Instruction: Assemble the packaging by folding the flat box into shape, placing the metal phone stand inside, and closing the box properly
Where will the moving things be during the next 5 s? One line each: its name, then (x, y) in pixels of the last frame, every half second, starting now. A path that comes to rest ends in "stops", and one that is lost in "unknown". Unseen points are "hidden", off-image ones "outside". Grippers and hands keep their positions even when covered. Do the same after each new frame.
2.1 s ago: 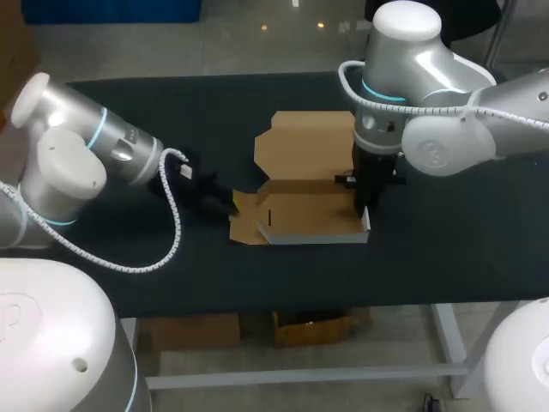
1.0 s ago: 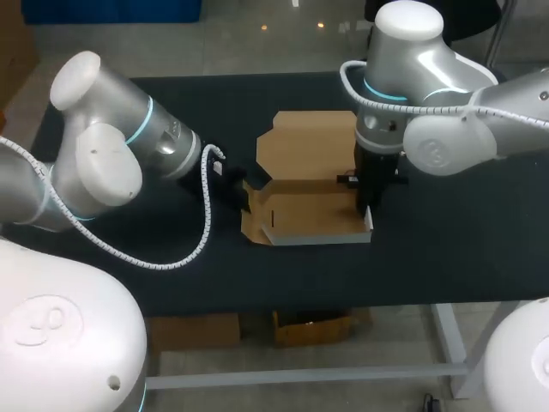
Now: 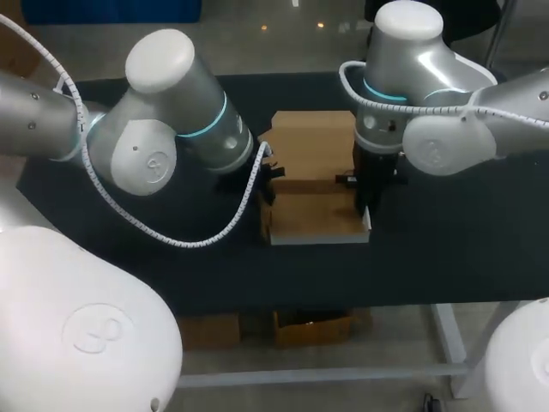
robot's left gripper: (264, 199) (247, 194) (217, 197) (213, 204) (226, 208) (240, 205) (255, 203) (266, 204) (273, 205) stops

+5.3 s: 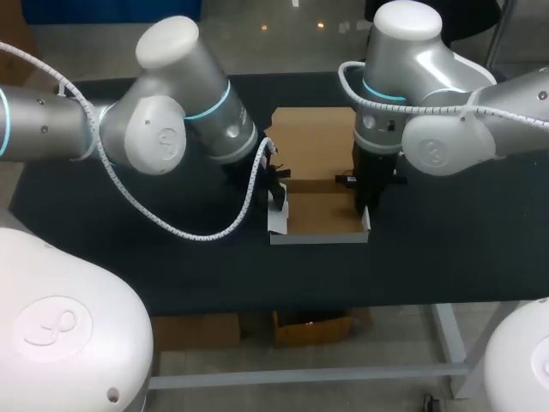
cardboard box: (314, 176) (314, 177) (315, 177) (315, 177) (315, 177) (315, 177) (314, 177) (311, 177) (307, 176) (303, 174) (299, 172)
robot's left gripper: (272, 203) (274, 206) (274, 212) (272, 212) (272, 212) (272, 211) (270, 211) (263, 211) (260, 211) (256, 209) (252, 205)
robot's right gripper: (367, 210) (368, 210) (368, 210) (368, 210) (368, 210) (364, 206) (362, 203) (374, 200) (393, 202) (413, 201) (421, 211)

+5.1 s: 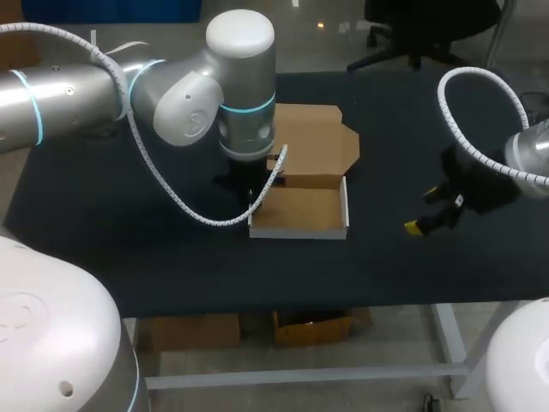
robot's left gripper: (251, 205) (249, 207) (248, 206) (247, 207) (248, 206) (246, 205) (245, 207) (241, 201) (232, 201) (216, 202) (190, 207)
robot's right gripper: (423, 211) (443, 215) (451, 215) (451, 214) (450, 214) (449, 214) (447, 213) (452, 210) (453, 208) (457, 206) (463, 204)

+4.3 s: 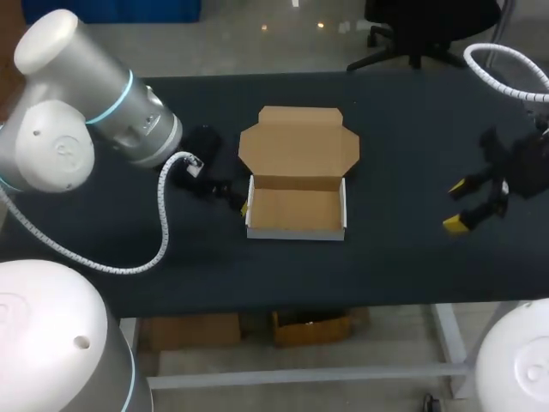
robot's left gripper: (226, 202) (201, 206) (178, 207) (164, 203) (156, 192) (149, 183) (144, 183) (143, 184) (144, 182) (141, 180) (138, 182)
robot's right gripper: (455, 206) (460, 205) (471, 200) (498, 198) (520, 198) (532, 193) (531, 202) stops

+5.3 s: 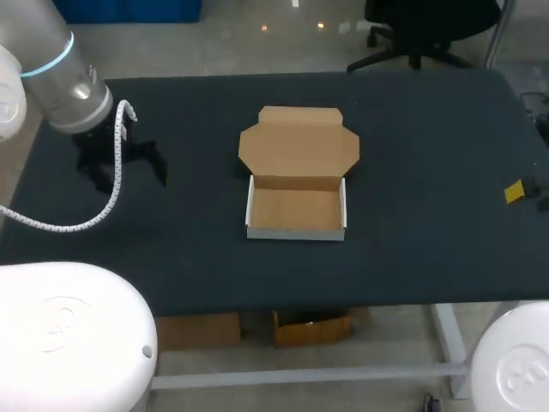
robot's left gripper: (137, 183) (132, 185) (131, 186) (131, 183) (125, 184) (124, 180) (119, 172) (114, 164) (109, 156) (107, 151) (106, 149)

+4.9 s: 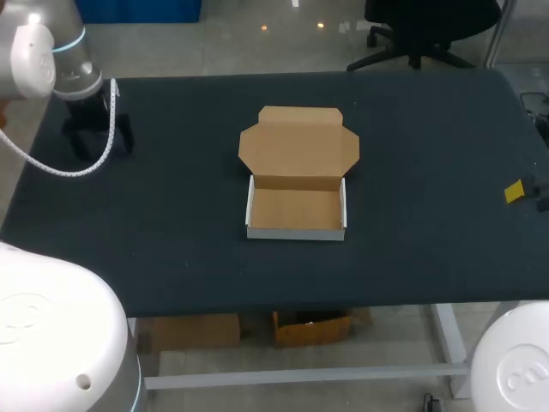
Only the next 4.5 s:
robot's left gripper: (107, 149) (107, 147) (107, 147) (106, 147) (106, 144) (105, 140) (104, 137) (104, 134) (104, 131) (103, 128)

